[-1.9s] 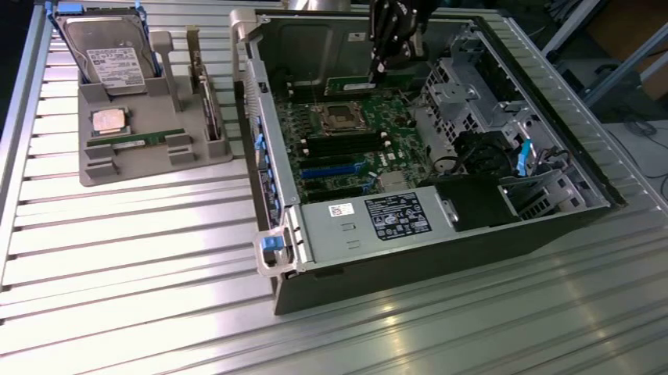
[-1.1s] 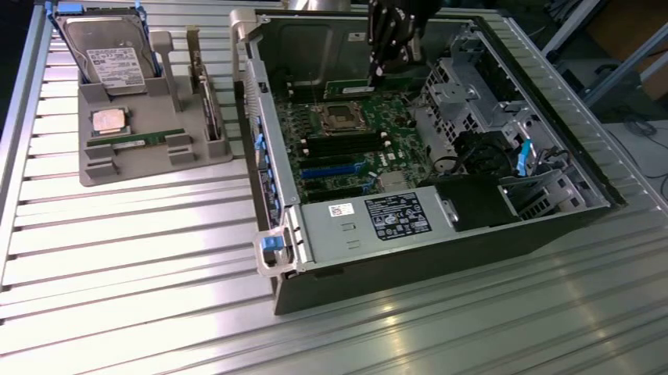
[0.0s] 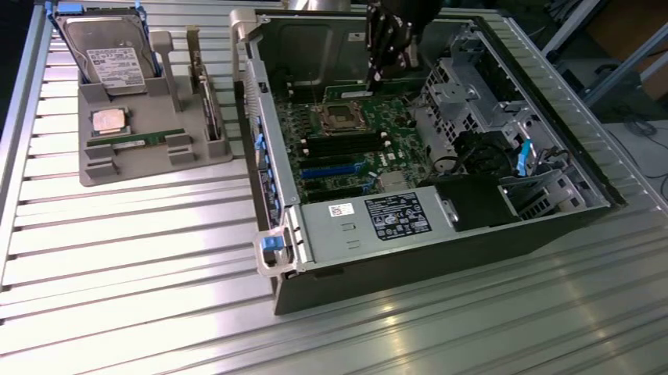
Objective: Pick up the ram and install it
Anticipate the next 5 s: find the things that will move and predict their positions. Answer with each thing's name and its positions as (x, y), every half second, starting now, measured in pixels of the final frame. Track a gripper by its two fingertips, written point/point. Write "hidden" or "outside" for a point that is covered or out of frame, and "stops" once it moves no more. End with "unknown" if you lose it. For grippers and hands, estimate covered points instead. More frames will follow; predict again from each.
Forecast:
green RAM stick: (365, 92) (365, 97) (366, 101) (366, 106) (366, 112) (363, 117) (361, 122) (359, 126) (356, 129) (354, 132) (352, 135)
black robot gripper: (372, 91)/(371, 85) (371, 96)/(370, 90) (371, 100)/(370, 95) (372, 105)/(371, 100) (371, 111)/(370, 105) (369, 116)/(368, 111) (366, 121)/(365, 116) (363, 125)/(362, 120) (360, 128)/(359, 123) (359, 131)/(358, 126) (357, 134)/(356, 129)

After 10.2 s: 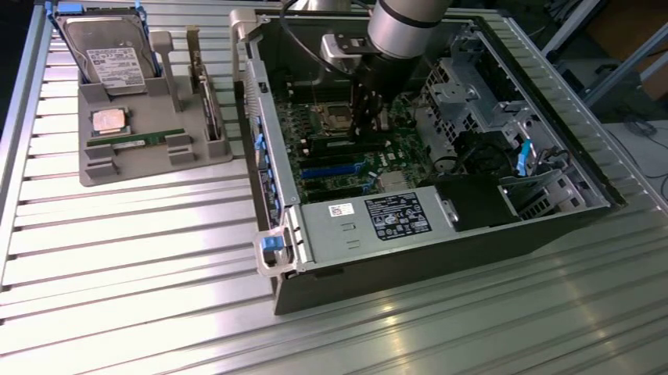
black robot gripper: (354, 142)/(353, 136) (354, 142)/(353, 137) (354, 143)/(353, 137) (353, 143)/(352, 138) (353, 144)/(352, 139) (353, 144)/(352, 138) (353, 145)/(352, 136) (355, 138)/(353, 129) (362, 134)/(360, 124) (379, 132)/(376, 123) (393, 130)/(390, 121)

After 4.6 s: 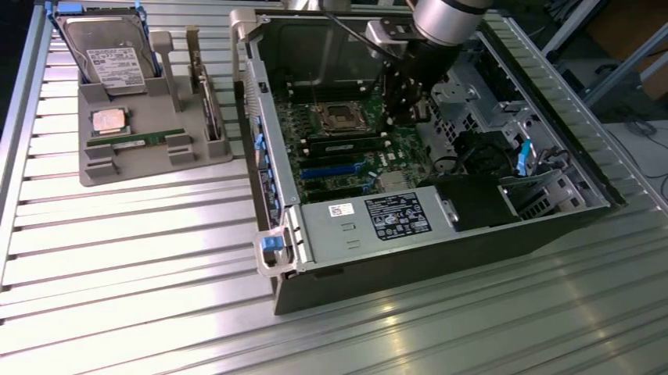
black robot gripper: (385, 132)/(382, 123) (395, 129)/(392, 120) (405, 125)/(402, 116) (416, 119)/(412, 110) (420, 115)/(416, 107) (418, 115)/(414, 106) (412, 117)/(409, 109) (405, 120)/(403, 113) (400, 123)/(398, 117) (396, 127)/(394, 122) (391, 131)/(390, 127)

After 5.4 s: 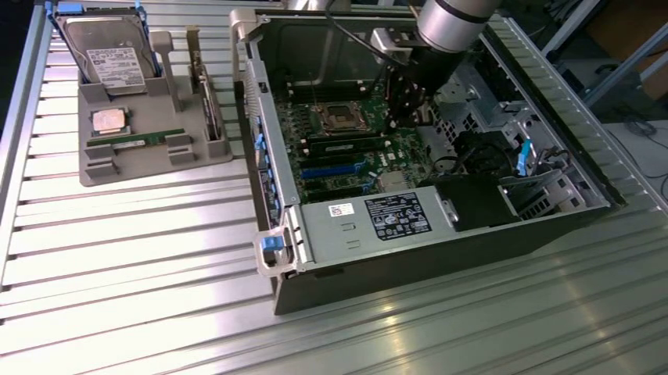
black robot gripper: (387, 134)/(386, 130) (386, 137)/(385, 132) (386, 139)/(384, 135) (379, 138)/(378, 134) (369, 136)/(368, 132) (339, 139)/(338, 134) (323, 143)/(322, 139) (321, 145)/(320, 141) (323, 144)/(322, 140) (337, 142)/(336, 138) (351, 141)/(350, 137)

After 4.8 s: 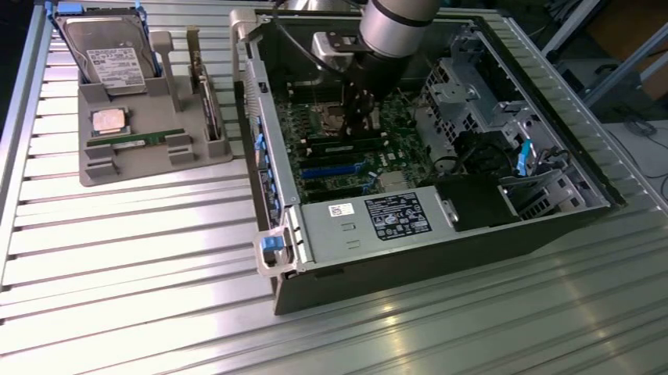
black robot gripper: (345, 142)/(344, 138) (359, 140)/(358, 135) (366, 136)/(365, 132) (374, 131)/(373, 127) (385, 127)/(384, 123) (396, 123)/(395, 119) (407, 120)/(406, 116) (418, 115)/(417, 110) (428, 109)/(427, 105) (433, 104)/(432, 100) (438, 98)/(437, 94)

